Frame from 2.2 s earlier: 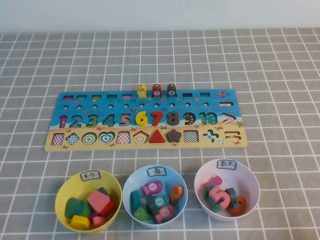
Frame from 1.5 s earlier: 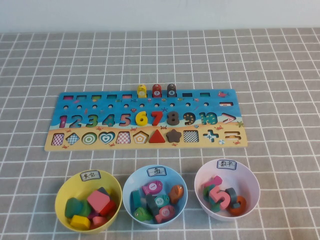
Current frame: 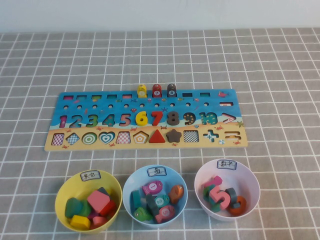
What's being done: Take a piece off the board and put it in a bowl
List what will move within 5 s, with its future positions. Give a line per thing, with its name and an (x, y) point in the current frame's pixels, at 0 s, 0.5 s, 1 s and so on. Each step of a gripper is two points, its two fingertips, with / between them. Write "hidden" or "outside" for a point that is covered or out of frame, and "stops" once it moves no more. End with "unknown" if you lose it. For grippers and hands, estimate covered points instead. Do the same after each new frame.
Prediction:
robot's right gripper: outside outside (302, 170)/(302, 170) (234, 165)/(234, 165) (190, 141)/(190, 141) (174, 140)/(176, 135) (176, 151)/(176, 134) (169, 144)/(169, 128) (173, 145)/(172, 130) (174, 148)/(173, 133) (174, 150)/(173, 135)

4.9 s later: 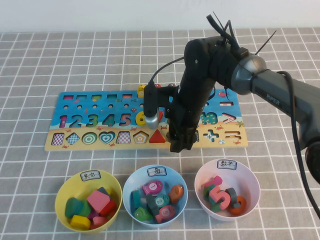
robot's right gripper: (174, 150)/(173, 135) (171, 139)/(171, 123) (174, 142)/(174, 127) (176, 142)/(175, 125) (176, 142)/(176, 125) (173, 143)/(173, 126) (174, 143)/(174, 126) (174, 146)/(174, 129) (174, 145)/(174, 130) (173, 143)/(173, 128) (173, 143)/(174, 126)

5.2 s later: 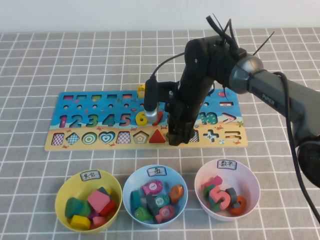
brown star piece: (174, 136) (174, 136) (174, 136) (174, 136) (170, 130) (166, 124) (161, 117) (135, 161) hidden hidden hidden
robot's right gripper: (173, 143)/(173, 126) (173, 144)/(174, 129) (173, 143)/(173, 129) (174, 142)/(174, 131) (174, 141)/(174, 131) (175, 132)/(175, 122) (165, 114)/(171, 103) (146, 164)/(158, 153) (90, 200)/(104, 188) (89, 209)/(104, 199) (84, 208)/(99, 199)

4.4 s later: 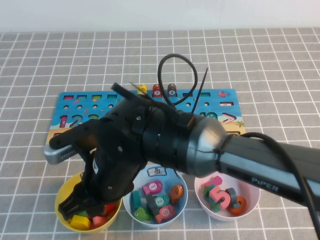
pink block: hidden hidden (98, 203) (102, 205) (105, 207) stops
robot's right gripper: (90, 209)/(105, 199) (87, 209)/(102, 199) (75, 206)/(90, 198) (76, 215)/(98, 203) (81, 191)/(92, 185) (172, 212)/(172, 211) outside (277, 208)/(277, 208) outside outside outside

